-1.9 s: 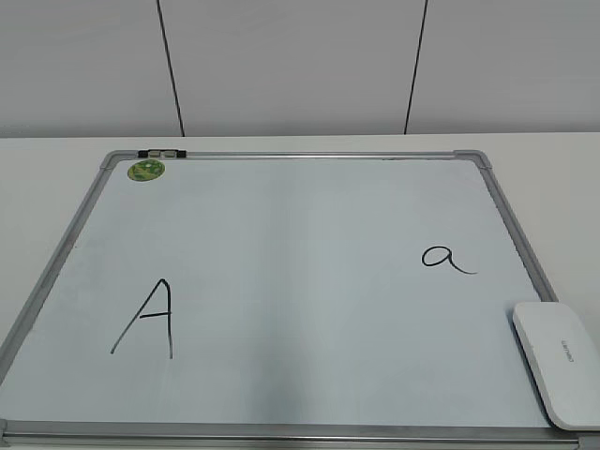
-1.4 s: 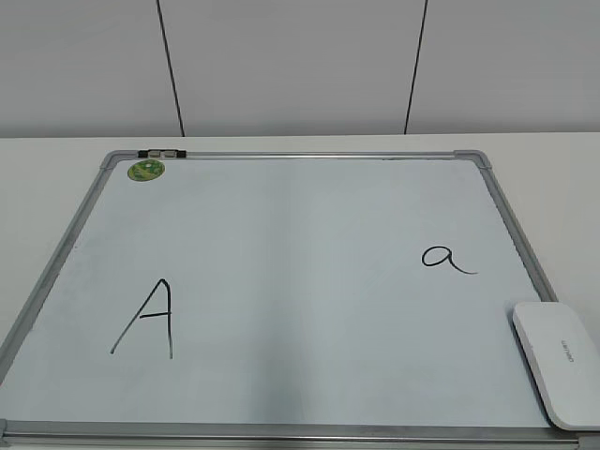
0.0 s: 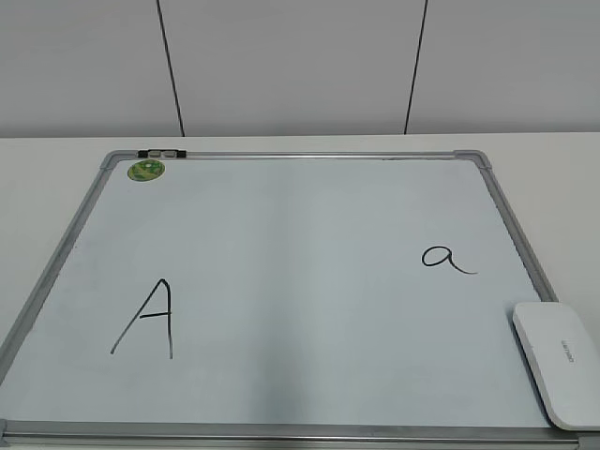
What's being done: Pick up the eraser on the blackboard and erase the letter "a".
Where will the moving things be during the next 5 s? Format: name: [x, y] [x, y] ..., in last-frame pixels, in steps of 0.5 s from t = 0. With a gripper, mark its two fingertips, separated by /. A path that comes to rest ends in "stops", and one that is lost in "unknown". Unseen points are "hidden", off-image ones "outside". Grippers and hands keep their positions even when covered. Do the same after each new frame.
robot's left gripper: outside outside outside outside outside outside/[9, 194] [21, 208]/[60, 209] [35, 215]/[66, 214] [55, 227]/[78, 225] [61, 234]/[80, 233] [62, 234]/[81, 232]

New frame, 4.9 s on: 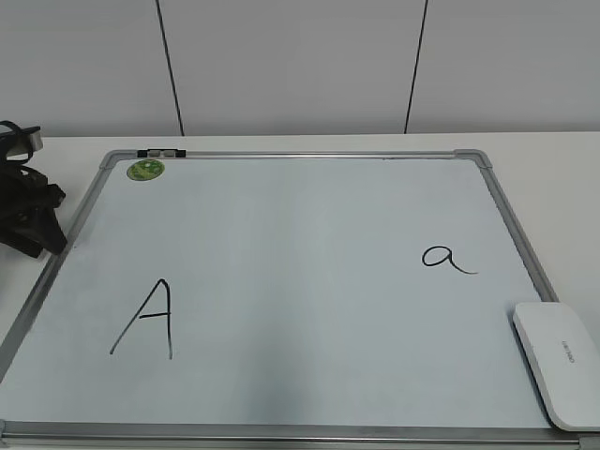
robot's left gripper: [62, 234]/[81, 232] [62, 234]/[81, 232] [64, 240]/[83, 238] [74, 239]/[77, 239] stops
robot's right gripper: outside outside outside outside outside outside outside [565, 310]/outside [546, 342]/outside [532, 363]/[593, 362] [530, 375]/[586, 375]

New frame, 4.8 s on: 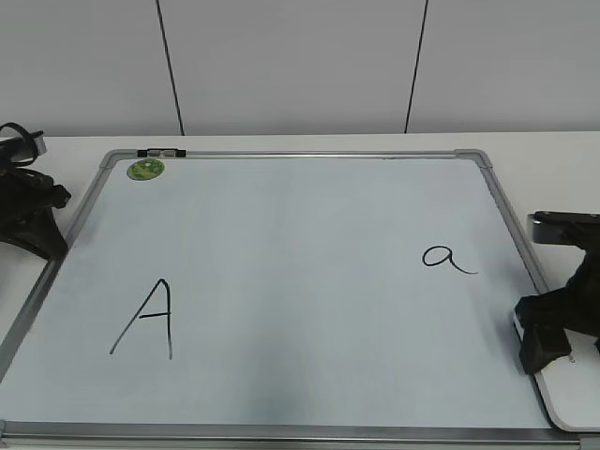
white eraser: [563, 365] [571, 352] [579, 330] [538, 276] [481, 239] [452, 246] [441, 259] [443, 259] [450, 258] [444, 261] [437, 263]
robot's right gripper: [529, 372]/[590, 372] [531, 373]/[584, 374] [547, 343]/outside [505, 289]/[557, 283] [446, 246]/[490, 239] [422, 250]/[461, 243] [413, 263]/[450, 257] [421, 263]/[459, 257] [431, 263]/[470, 255] [462, 256]/[503, 252] [441, 260]/[480, 253]

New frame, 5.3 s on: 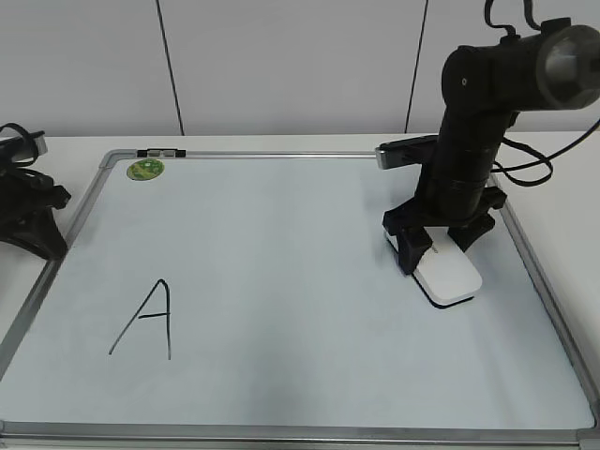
white eraser: [433, 264] [477, 236] [522, 208] [530, 217] [512, 245] [507, 251] stops
robot's left gripper: [74, 239]/[76, 239] [74, 239]/[76, 239] [73, 239]/[76, 239] [73, 239]/[76, 239] [73, 240]/[76, 239] [73, 240]/[76, 239] [60, 201]/[89, 197] outside/[34, 51] outside outside outside
robot's right gripper: [406, 270]/[443, 259] [405, 212]/[444, 201] [473, 161]/[517, 157] [499, 226]/[544, 227] [481, 250]/[524, 251] [475, 237]/[525, 239] [486, 183]/[535, 184] [523, 68]/[578, 70] outside outside outside

